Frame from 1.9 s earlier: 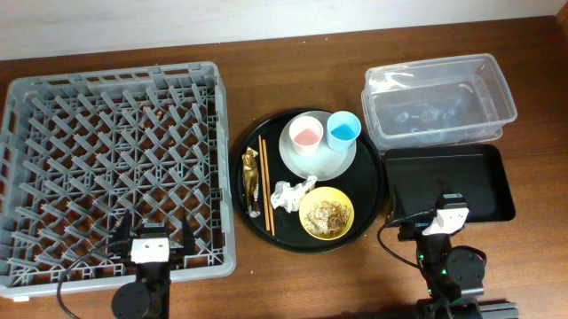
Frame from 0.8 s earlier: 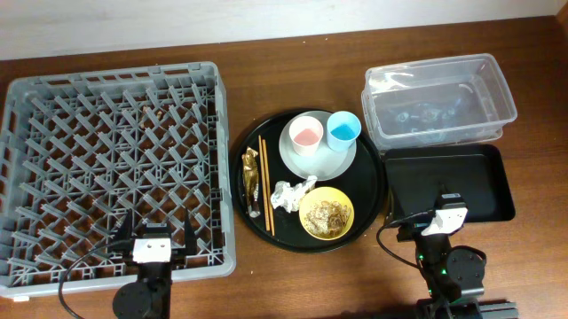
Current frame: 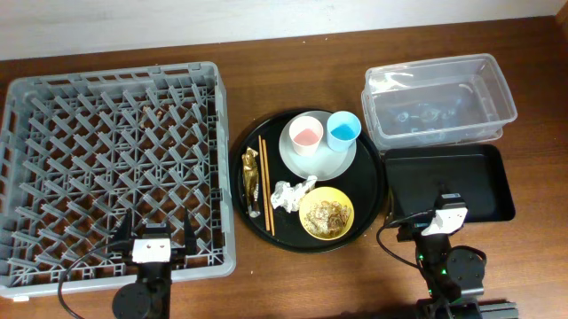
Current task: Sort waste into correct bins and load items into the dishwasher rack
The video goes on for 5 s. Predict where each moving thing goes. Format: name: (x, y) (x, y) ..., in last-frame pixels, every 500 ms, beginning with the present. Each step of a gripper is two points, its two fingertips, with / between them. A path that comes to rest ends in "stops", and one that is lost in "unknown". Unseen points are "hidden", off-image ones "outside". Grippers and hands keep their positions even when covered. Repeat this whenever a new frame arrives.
wooden chopstick: (268, 187) (268, 187) (268, 187) (268, 187) (268, 187) (269, 186) (234, 170) (210, 167) (209, 173) stops
robot's left gripper: (133, 209)/(184, 208) (132, 180)/(189, 191) (248, 169)/(251, 169) (266, 172)/(278, 173) (267, 181)/(272, 181) (267, 182)/(271, 182) (253, 134)/(253, 134) (202, 147)/(202, 147) (211, 163)/(211, 163) (212, 142)/(232, 142) (255, 158)/(266, 158)

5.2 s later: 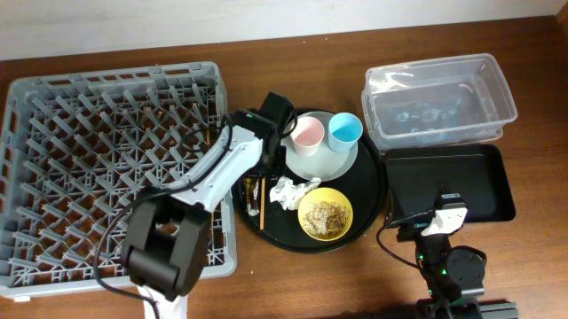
wooden chopstick: (264, 182) (265, 181) (253, 172) (227, 163) (210, 175) stops
robot's left gripper: (260, 172)/(269, 173) (263, 177)/(272, 178) (269, 167)/(269, 167) (211, 148)/(211, 148) (208, 156)/(216, 155) (186, 139)/(224, 135) (179, 137)/(228, 131) stops
robot's right gripper: (392, 190)/(437, 186) (392, 190)/(437, 186) (392, 190)/(437, 186) (392, 190)/(437, 186) (392, 190)/(437, 186) (392, 190)/(437, 186) (392, 190)/(437, 186) (382, 194)/(425, 185) (385, 175)/(431, 173) (286, 201)/(320, 185) (273, 196)/(303, 181)

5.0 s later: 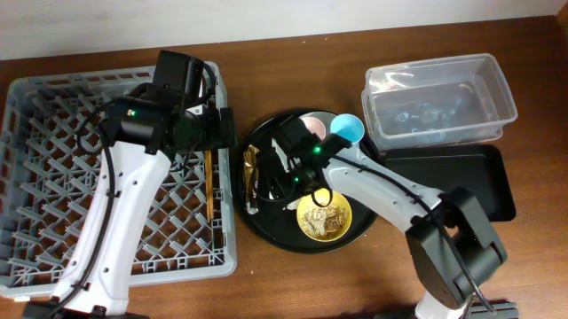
crumpled white napkin: (293, 192) (288, 197) hidden hidden hidden (431, 126) stops
gold foil wrapper: (251, 179) (251, 179) (251, 179) (251, 179) (251, 179) (251, 179) (251, 179) (251, 179) (251, 179) (251, 179) (274, 168)
robot's right gripper: (273, 196)/(303, 181) (278, 197)/(298, 188) (290, 195)/(290, 194) (385, 105)/(385, 106) (417, 83)/(458, 94) (353, 123)/(386, 132) (266, 182)/(289, 174) (261, 190)/(283, 186) (246, 188)/(267, 184) (242, 193)/(260, 189) (248, 193)/(256, 191)

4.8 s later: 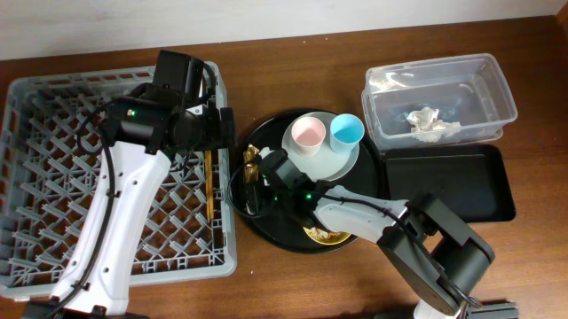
gold foil wrapper: (251, 179) (309, 152) (367, 124) (425, 97) stops
yellow bowl: (328, 218) (328, 218) (328, 218) (328, 218) (328, 218) (328, 218) (328, 218) (328, 218) (372, 198) (415, 179) (450, 162)
food scraps: (328, 222) (328, 222) (328, 222) (328, 222) (328, 222) (328, 222) hidden hidden hidden hidden (452, 196)
robot's right gripper: (242, 193)/(260, 189) (252, 194)/(257, 193) (379, 96)/(379, 96) (438, 88)/(456, 107) (339, 213)/(364, 205) (316, 221)/(351, 211) (301, 226)/(311, 222) (303, 230)/(306, 229) (324, 185)/(324, 185) (446, 150)/(446, 151) (460, 156)/(460, 156)

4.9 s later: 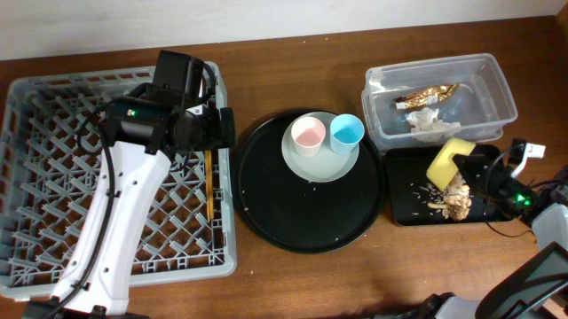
yellow bowl: (450, 163) (448, 158) (401, 172) (342, 190) (284, 209) (285, 211) stops
robot's right gripper: (458, 158)/(458, 158) (464, 152)/(464, 152) (472, 143)/(472, 143) (344, 142)/(345, 142) (303, 199)/(315, 195) (330, 172)/(353, 167) (333, 152)/(346, 140) (337, 149)/(346, 141) (338, 146)/(344, 141) (338, 146)/(343, 142) (344, 136)/(344, 136)

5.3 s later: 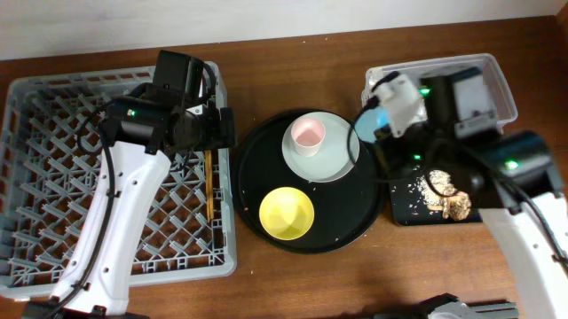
blue cup: (375, 124) (336, 129) (322, 118) (323, 117) (321, 115) (311, 108) (273, 103) (227, 99) (182, 96) (186, 105) (188, 109)
robot's left gripper: (179, 138)/(229, 132) (289, 103)/(304, 122) (317, 128)/(310, 149) (298, 114)/(293, 133) (313, 118)/(313, 137) (295, 111)/(296, 124) (295, 112)/(296, 125) (220, 106)/(238, 107) (159, 103)/(185, 97) (168, 105)/(196, 99) (178, 99)/(202, 93)
robot's right gripper: (376, 135)/(376, 135) (353, 146)/(353, 146) (353, 134)/(353, 134) (354, 134)/(353, 134) (353, 134)/(353, 134) (353, 129)/(353, 117) (317, 130)/(317, 130) (385, 121)/(385, 121) (386, 146)/(386, 146) stops

